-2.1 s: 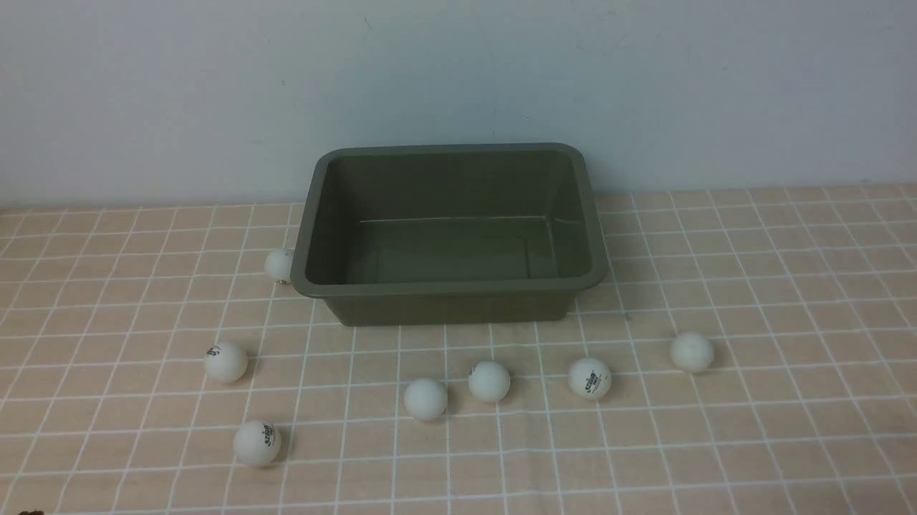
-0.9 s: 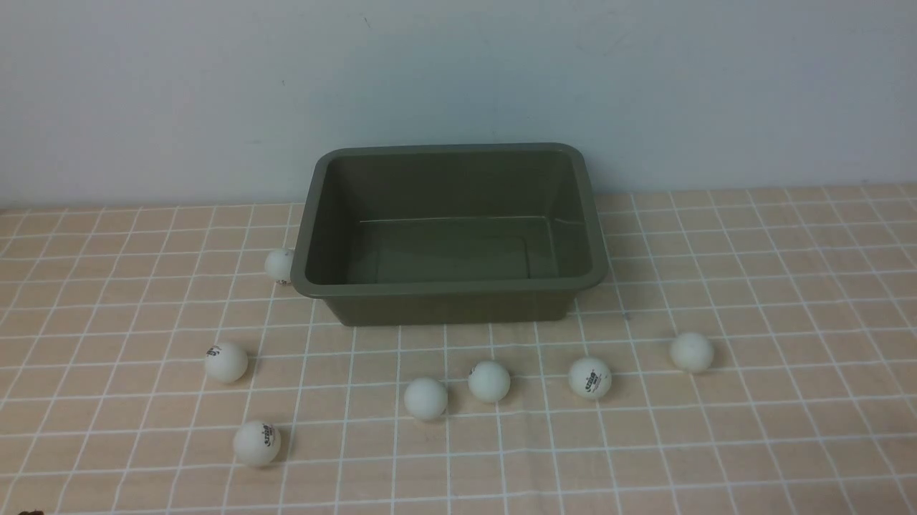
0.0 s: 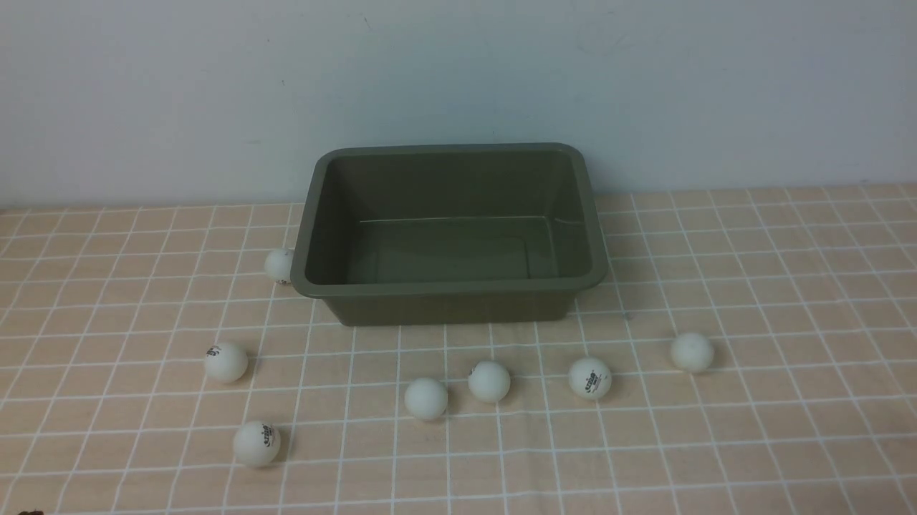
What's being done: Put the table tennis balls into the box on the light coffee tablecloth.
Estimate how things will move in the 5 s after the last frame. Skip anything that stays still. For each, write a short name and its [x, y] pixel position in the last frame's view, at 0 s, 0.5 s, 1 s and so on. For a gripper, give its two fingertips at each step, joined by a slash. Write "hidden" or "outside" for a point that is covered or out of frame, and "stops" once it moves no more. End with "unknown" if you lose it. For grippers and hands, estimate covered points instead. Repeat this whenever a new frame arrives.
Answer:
robot's left gripper: outside outside outside outside outside [75, 511]/[75, 511] outside [10, 384]/[10, 384] [190, 378]/[190, 378] [160, 426]/[160, 426] [101, 478]/[101, 478]
robot's right gripper: outside outside outside outside outside outside [890, 460]/[890, 460] [860, 352]/[860, 351] [849, 337]/[849, 337] [787, 427]/[788, 427] [755, 338]/[755, 338]

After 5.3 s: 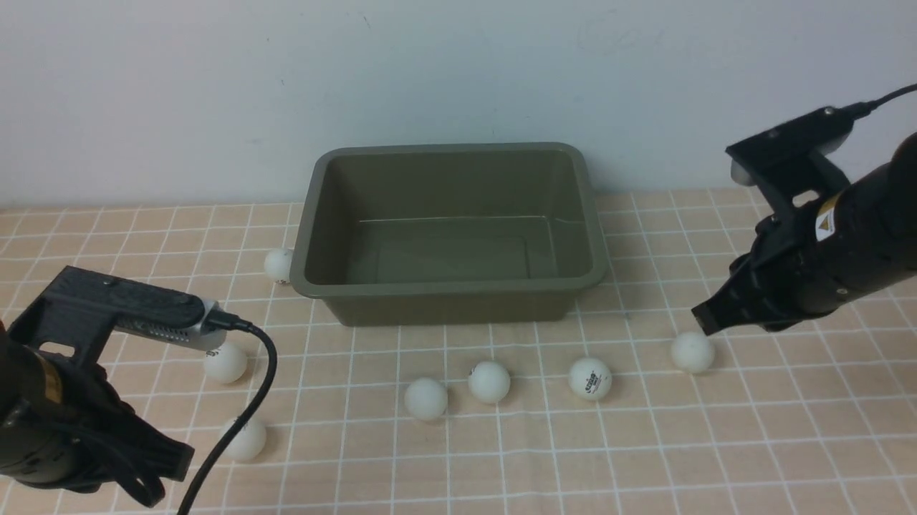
white table tennis ball: [692, 352] [692, 352] [692, 352] [692, 351] [694, 346] [689, 291] [587, 206] [532, 232] hidden [482, 291] [475, 293]
robot's right gripper: [733, 309]/[736, 308] [707, 327]/[748, 310] [676, 341]/[734, 318] [666, 333]/[722, 314] [663, 359]/[711, 343] [667, 307]/[702, 296] [554, 214]/[587, 206] [504, 232]/[542, 221] [565, 109]/[615, 91] [608, 310]/[657, 294] [565, 362]/[609, 342]

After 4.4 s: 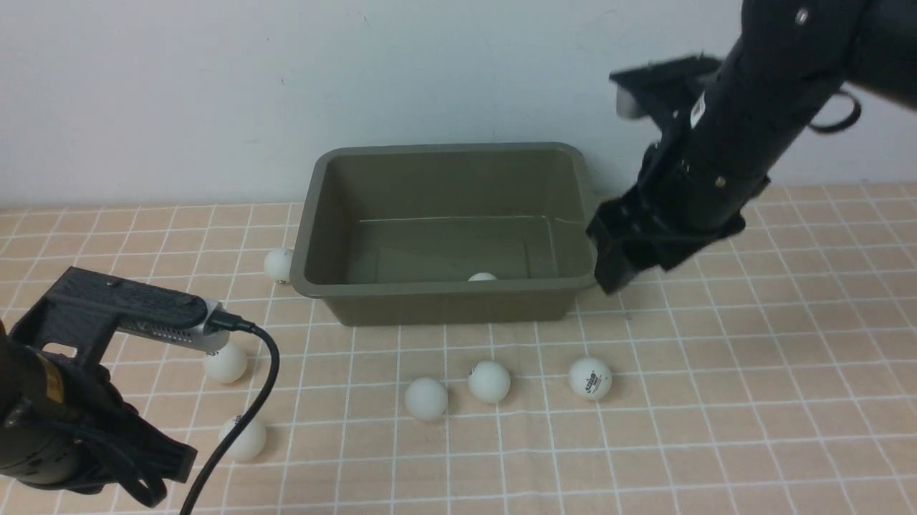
white table tennis ball: [590, 378] [590, 378] [590, 378] [590, 378] [590, 378] [592, 370] [536, 210] [536, 292] hidden hidden hidden
robot's right gripper: [607, 273]/[656, 256] [572, 354]/[617, 337] [567, 375]/[609, 351] [563, 367]/[604, 345] [565, 384]/[604, 363] [569, 378]/[602, 361] [512, 212]/[545, 193] [501, 252]/[537, 230] [509, 233]/[549, 211] [461, 285]/[506, 267] [444, 354]/[487, 324]

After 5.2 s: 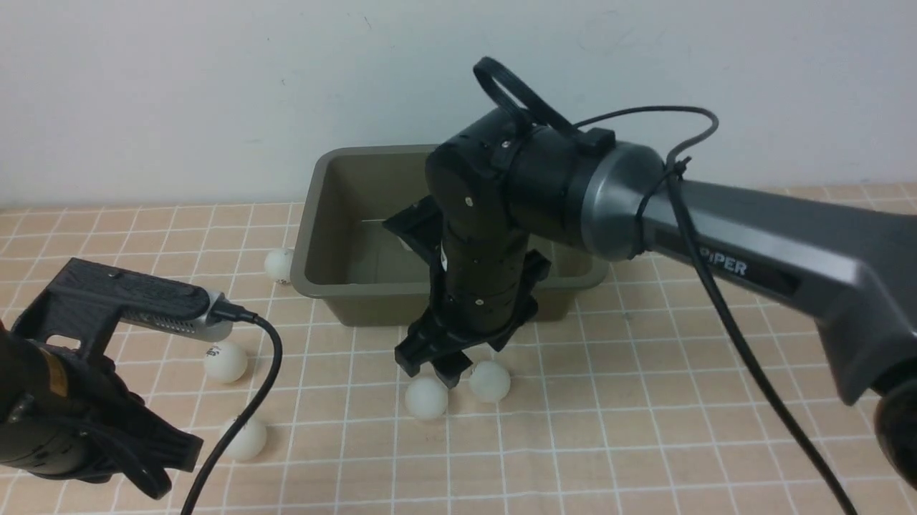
white table tennis ball: [489, 381] [489, 381] [489, 381] [489, 381] [489, 381] hidden hidden hidden [499, 269] [488, 258] [473, 244]
robot's left gripper: [134, 445]/[134, 445] [134, 445]/[134, 445] [134, 444]/[134, 444] [134, 444]/[134, 444] [134, 444]/[134, 444] [134, 444]/[134, 444] [135, 443]/[135, 443] [139, 436]/[139, 436] [139, 436]/[139, 436] [231, 430]/[231, 430] [432, 450]/[432, 450]
robot's right gripper: [447, 372]/[489, 342] [466, 370]/[507, 340] [464, 371]/[505, 343] [468, 390]/[507, 362] [473, 400]/[511, 371] [474, 392]/[504, 369] [427, 260]/[462, 237] [501, 216]/[533, 200] [496, 236]/[531, 222] [518, 160]/[541, 149] outside

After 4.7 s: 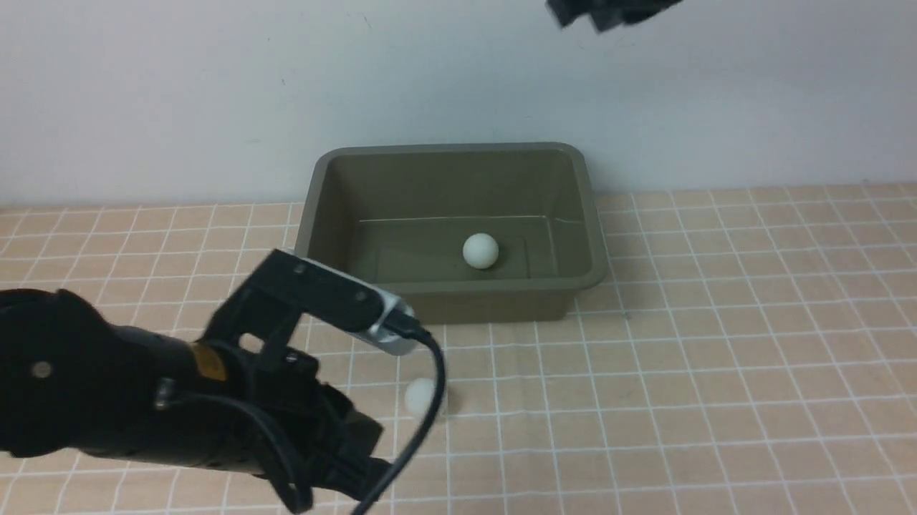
white table tennis ball: [480, 250] [467, 239] stops
white table tennis ball: [426, 399] hidden hidden hidden hidden hidden hidden hidden hidden [427, 225] [432, 248]
robot's left gripper: [356, 440]/[356, 440] [427, 403]/[427, 403] [394, 369]/[401, 374] [396, 344]/[443, 371] [411, 373]/[455, 402] [414, 379]/[455, 408] [413, 394]/[454, 422] [398, 391]/[431, 416] [437, 199]/[476, 225] [406, 204]/[441, 220] [407, 204]/[450, 222]
robot's right gripper: [595, 26]/[597, 25] outside outside outside outside outside outside outside outside outside outside

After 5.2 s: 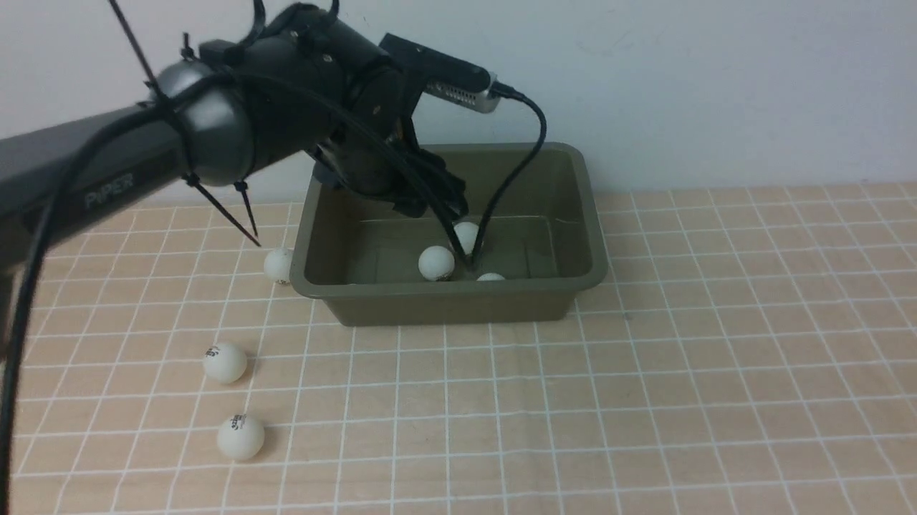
robot's left gripper: [372, 184]/[419, 203] [236, 212]/[295, 238] [211, 382]/[269, 403] [186, 398]/[242, 411] [214, 428]/[266, 441] [228, 437]/[277, 450] [216, 443]/[259, 455] [266, 235]/[311, 248] [362, 205]/[399, 213] [370, 185]/[407, 190] [362, 193]/[408, 200]

